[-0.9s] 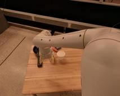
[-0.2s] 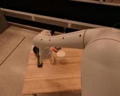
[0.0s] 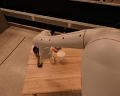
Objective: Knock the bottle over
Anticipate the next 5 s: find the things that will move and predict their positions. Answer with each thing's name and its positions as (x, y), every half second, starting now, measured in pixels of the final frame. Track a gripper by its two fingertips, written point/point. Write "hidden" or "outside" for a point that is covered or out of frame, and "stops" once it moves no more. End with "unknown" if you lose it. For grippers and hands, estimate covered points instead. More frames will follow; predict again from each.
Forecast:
robot's right gripper: (42, 64)/(53, 62) (42, 64)/(53, 62) (42, 64)/(53, 62) (42, 62)/(49, 61) (47, 60)/(48, 60) (50, 59)/(50, 59) (50, 57)/(51, 57) (49, 53)/(50, 53) (47, 54)/(48, 54) (49, 55)/(49, 55) (50, 52)/(50, 52)

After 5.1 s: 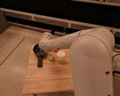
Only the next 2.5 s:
small white labeled bottle: (50, 54) (52, 52) (56, 52) (60, 50) (61, 50) (61, 50)
robot's right gripper: (50, 52)/(50, 52) (51, 50)/(52, 50) (51, 51)/(53, 50) (48, 52)/(57, 49) (47, 52)/(58, 48) (47, 52)/(58, 48)

